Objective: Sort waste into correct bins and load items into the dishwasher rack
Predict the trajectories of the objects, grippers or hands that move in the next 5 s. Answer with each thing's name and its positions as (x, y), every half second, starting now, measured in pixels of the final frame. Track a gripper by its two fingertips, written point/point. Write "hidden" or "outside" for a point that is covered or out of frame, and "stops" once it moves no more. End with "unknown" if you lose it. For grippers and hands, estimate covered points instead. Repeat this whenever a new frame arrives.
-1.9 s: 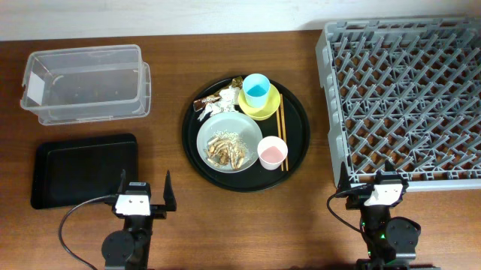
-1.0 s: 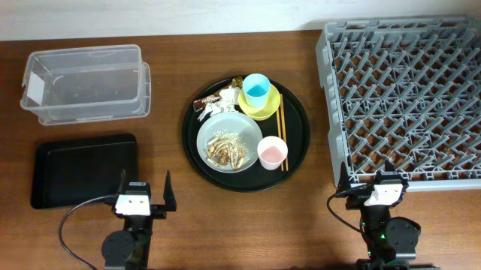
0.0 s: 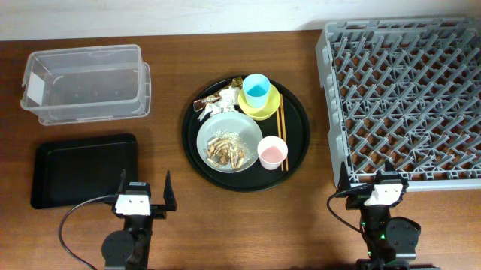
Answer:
left gripper: (123, 170)/(168, 170) (123, 170)/(168, 170) (123, 170)/(168, 170) (123, 170)/(168, 170) (120, 170)/(165, 170) (172, 179)/(203, 212) (158, 158)/(196, 180) (169, 123)/(199, 137) (216, 83)/(220, 104) (224, 87)/(222, 109) (224, 91)/(222, 112)

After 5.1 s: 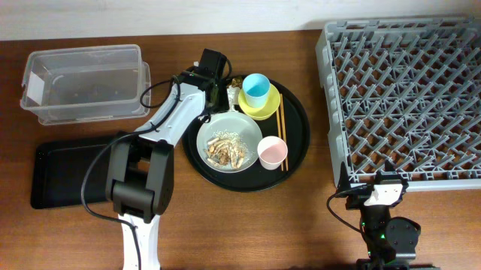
crumpled white napkin: (216, 108) hidden hidden hidden (219, 104) (187, 82) (148, 88) (108, 94) (92, 97) stops
left gripper: (224, 92)/(222, 112) (220, 101)/(225, 113) (221, 103)/(225, 113) (224, 106)/(228, 111) (219, 98)/(222, 102) (194, 75)/(196, 83) (188, 67)/(190, 79) (181, 58)/(185, 76) (216, 67)/(216, 90) (237, 78)/(233, 101) (232, 83)/(229, 104)

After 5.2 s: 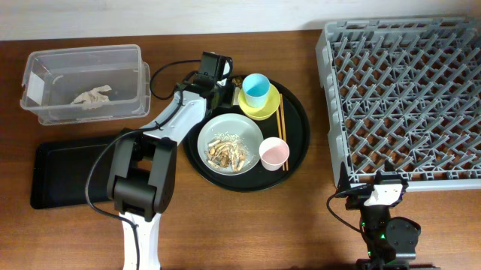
crumpled white napkin: (229, 96) (229, 96) hidden hidden hidden hidden hidden hidden hidden (111, 102) (111, 102)
left gripper: (232, 86)/(228, 106) (233, 87)/(230, 105) (232, 92)/(229, 103) (231, 94)/(228, 101) (214, 83)/(212, 90) (185, 66)/(185, 72) (116, 59)/(123, 76) (171, 65)/(171, 86) (201, 78)/(203, 99) (213, 93)/(221, 111) (217, 97)/(223, 109)

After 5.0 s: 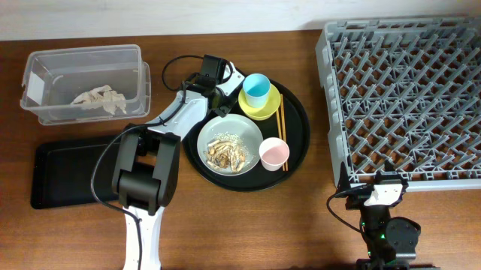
gold and brown wrapper: hidden hidden hidden (98, 81) (107, 92) (110, 79) stops
left gripper: (217, 97)/(223, 109) (176, 87)/(180, 97) (135, 76)/(138, 84) (93, 66)/(95, 72) (89, 43)/(83, 70) (97, 68)/(91, 92) (84, 137)/(108, 156) (69, 184)/(101, 203) (51, 191)/(80, 202) (34, 197)/(59, 201) (34, 197)/(59, 201)
right gripper: (343, 163)/(388, 160) (343, 163)/(388, 160) (343, 163)/(388, 160) (343, 163)/(388, 160) (343, 163)/(388, 160) (343, 163)/(388, 160) (343, 163)/(388, 160) (343, 163)/(388, 160) (343, 163)/(388, 160) (343, 163)/(388, 160) (310, 183)/(333, 167)

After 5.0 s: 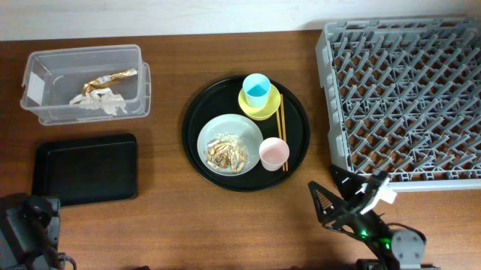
pink cup: (274, 154) (274, 154) (274, 154) (274, 154) (274, 154) (274, 154) (274, 154) (279, 147) (325, 107) (411, 56) (405, 64)
right gripper: (310, 183)/(333, 167) (334, 164)/(359, 148) (319, 159)/(316, 135) (294, 159)/(297, 141) (268, 160)/(279, 147) (253, 161)/(268, 152) (256, 161)/(266, 154) (265, 152)/(271, 148) (314, 107)/(320, 103) (412, 53)/(413, 47) (413, 62)/(413, 55)

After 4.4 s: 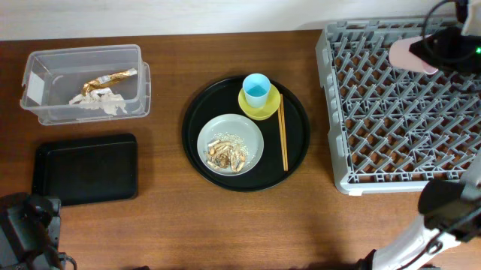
pink cup: (412, 55) (407, 63) (401, 70) (402, 81) (408, 93) (413, 105) stops
right gripper: (412, 51)/(413, 45) (413, 60)/(413, 54) (414, 70)/(413, 62) outside outside outside outside outside (238, 88)/(249, 84) (270, 61)/(273, 56) (313, 21)/(313, 13)

